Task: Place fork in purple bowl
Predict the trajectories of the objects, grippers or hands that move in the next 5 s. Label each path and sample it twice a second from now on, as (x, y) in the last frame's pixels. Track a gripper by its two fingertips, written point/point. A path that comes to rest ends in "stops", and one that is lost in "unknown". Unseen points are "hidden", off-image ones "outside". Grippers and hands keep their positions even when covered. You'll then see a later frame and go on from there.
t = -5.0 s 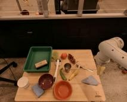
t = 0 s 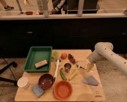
metal fork: (84, 68) (84, 68) (83, 68) (83, 68) (82, 67) (82, 67) (82, 67) (81, 67) (81, 67) stops
robot's right gripper: (87, 71)/(86, 59) (86, 71)/(85, 60) (85, 72)/(84, 61) (84, 72)/(84, 62) (84, 73)/(83, 63) (84, 73)/(83, 63) (84, 73)/(83, 65) (84, 71)/(83, 68) (84, 68)/(84, 68) (81, 67)/(81, 66) (78, 66)/(78, 66)

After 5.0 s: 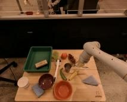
metal fork: (80, 66) (76, 67) (73, 68) (69, 68) (66, 69) (62, 70) (59, 71) (55, 71) (52, 72) (48, 73) (45, 73)
robot's right gripper: (78, 66)/(78, 66) (76, 66)/(76, 65) (75, 65)/(74, 65) (72, 65)/(72, 65) (70, 65)/(70, 64) (66, 65)/(66, 64) (63, 65)/(63, 64) (58, 66)/(58, 65) (54, 68)/(53, 67) (48, 71)/(47, 70) (45, 74)/(45, 73)

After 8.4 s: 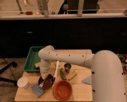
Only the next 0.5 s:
robot's right gripper: (43, 79)/(43, 78) (46, 81)/(41, 76)

